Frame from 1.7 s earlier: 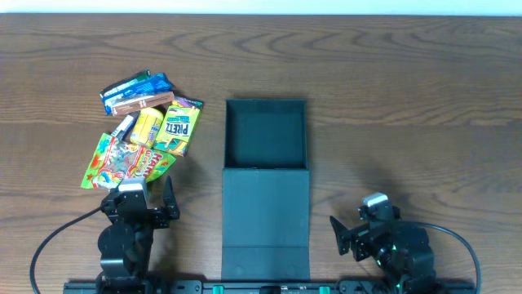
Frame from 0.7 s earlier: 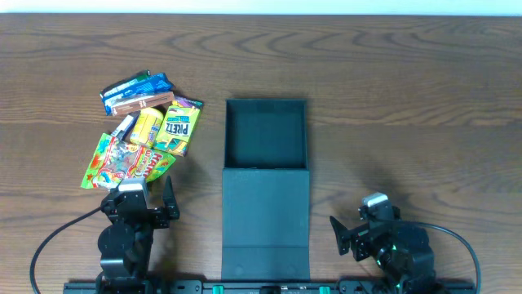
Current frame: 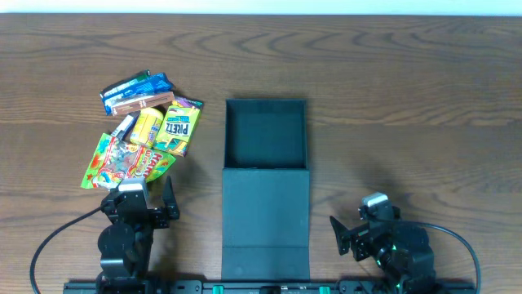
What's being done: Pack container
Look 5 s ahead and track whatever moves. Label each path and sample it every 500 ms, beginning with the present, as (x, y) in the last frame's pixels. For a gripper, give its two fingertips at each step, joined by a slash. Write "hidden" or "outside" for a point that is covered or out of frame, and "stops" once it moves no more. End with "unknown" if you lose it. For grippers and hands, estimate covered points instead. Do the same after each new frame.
dark green box with hinged lid: (266, 185) (266, 185) (266, 185) (266, 185) (276, 174) (286, 164) (292, 151) (285, 127) (282, 117) (282, 117) (284, 101)
robot's right gripper: (332, 221)/(369, 205) (323, 206)/(355, 193) (318, 169)/(348, 160) (291, 109)/(321, 101) (291, 120)/(310, 114) (327, 113)/(327, 113) (356, 104)/(356, 104) (356, 96)/(362, 109) (349, 40)/(392, 35) (339, 83)/(370, 72) (363, 86)/(365, 85)

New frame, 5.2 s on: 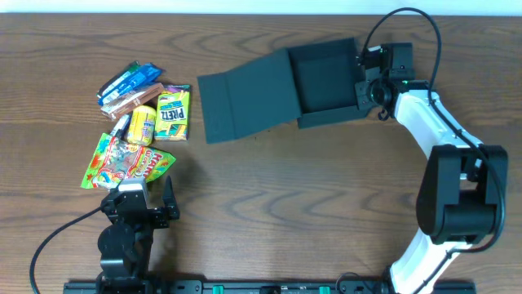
dark green box with hinged lid: (285, 90) (295, 80) (292, 72) (292, 72) (291, 73) (289, 77) (283, 86) (279, 93) stops
robot's right gripper: (367, 91)/(367, 91) (366, 107)/(366, 107) (313, 103)/(348, 115) (303, 106)/(335, 83) (305, 125)/(319, 113) (293, 123)/(293, 123) (254, 131)/(254, 131) (238, 131)/(242, 133) (231, 111)/(271, 107) (304, 95)/(342, 84) (311, 120)/(329, 115)

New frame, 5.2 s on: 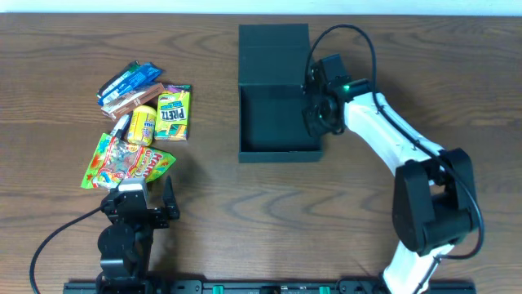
robot's left gripper: (125, 183)/(168, 181) (125, 183)/(168, 181) (125, 183)/(168, 181) (125, 183)/(168, 181) (158, 184)/(192, 185) (139, 170)/(178, 165) (145, 136)/(186, 135) (66, 188)/(95, 161) (65, 199)/(92, 174) (76, 190)/(98, 168) (87, 179)/(104, 161)
robot's right gripper: (311, 127)/(323, 124) (312, 131)/(315, 131) (296, 134)/(327, 129) (299, 89)/(342, 77) (301, 96)/(343, 84) (298, 77)/(340, 60) (322, 53)/(368, 38) (315, 47)/(359, 31) (312, 56)/(355, 40) stops

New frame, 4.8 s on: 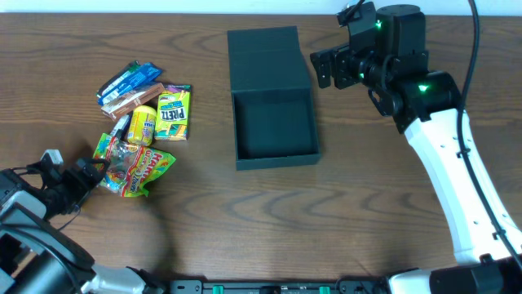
colourful Haribo candy bag: (131, 166) (135, 166) (140, 171) (94, 136) (199, 71) (262, 94) (260, 124) (262, 125) (265, 127) stops
robot's left gripper: (83, 184)/(102, 164) (97, 177)/(106, 164) (109, 180)/(109, 180) (75, 131)/(75, 131) (194, 60)/(194, 60) (256, 80)/(256, 80) (258, 110)/(258, 110) (246, 103)/(270, 103) (221, 60)/(256, 64) (157, 54)/(192, 43) (156, 57)/(189, 45)
robot's right gripper: (312, 56)/(355, 41) (311, 55)/(354, 41) (311, 54)/(353, 41) (312, 53)/(355, 39) (366, 47)/(410, 46) (394, 54)/(435, 59) (392, 55)/(433, 60) (391, 56)/(431, 60) (378, 63)/(380, 63) (264, 101)/(264, 101) (246, 126)/(246, 126)

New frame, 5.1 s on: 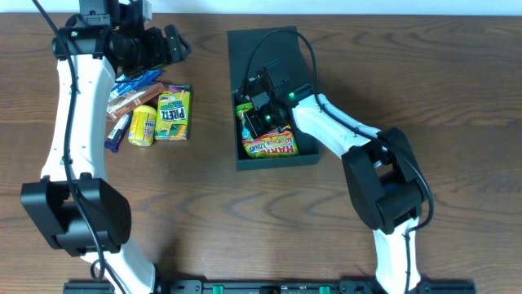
robot's left gripper: (157, 58)/(190, 46) (168, 70)/(197, 62) (227, 118)/(228, 118) (232, 121)/(232, 121) (232, 121)/(232, 121) (215, 120)/(216, 120) (223, 124)/(223, 124) (227, 124)/(228, 124) stops
robot's right gripper: (246, 127)/(246, 127) (277, 102)/(277, 102) (292, 130)/(292, 130) (294, 146)/(294, 146) (285, 148)/(285, 148) (287, 131)/(287, 131) (287, 127)/(287, 127) (276, 128)/(276, 128) (288, 127)/(288, 127) (290, 127)/(290, 127) (279, 129)/(279, 129)

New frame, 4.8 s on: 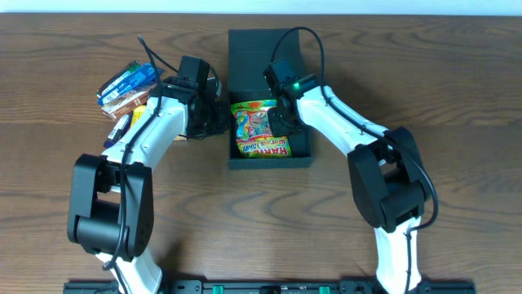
green Pretz box: (173, 113) (173, 113) (173, 113) (173, 113) (173, 113) (173, 113) (173, 113) (173, 113) (177, 115) (180, 116) (183, 116)
yellow candy bottle: (142, 126) (142, 126) (142, 126) (142, 126) (142, 126) (142, 126) (142, 126) (142, 126) (144, 134) (147, 138) (150, 140)
brown snack box: (133, 100) (133, 100) (133, 100) (133, 100) (133, 100) hidden (133, 100) (133, 100) (134, 106) (136, 110) (138, 115)
small navy chocolate bar: (118, 132) (118, 132) (118, 132) (118, 132) (118, 132) hidden (118, 132) (118, 132) (117, 134) (119, 137) (123, 142)
robot's left gripper: (228, 125)/(229, 125) (228, 125)/(229, 125) (228, 125)/(229, 125) (228, 125)/(228, 125) (221, 117)/(222, 117) (129, 82)/(129, 82) (78, 60)/(118, 58) (105, 69)/(138, 71) (110, 81)/(141, 86) (114, 81)/(141, 87) (115, 80)/(139, 86)
robot's right gripper: (286, 130)/(286, 130) (282, 131)/(282, 131) (285, 130)/(285, 130) (277, 128)/(277, 128) (282, 95)/(282, 95) (320, 62)/(320, 62) (312, 67)/(327, 66) (310, 72)/(326, 70) (308, 67)/(325, 65) stops

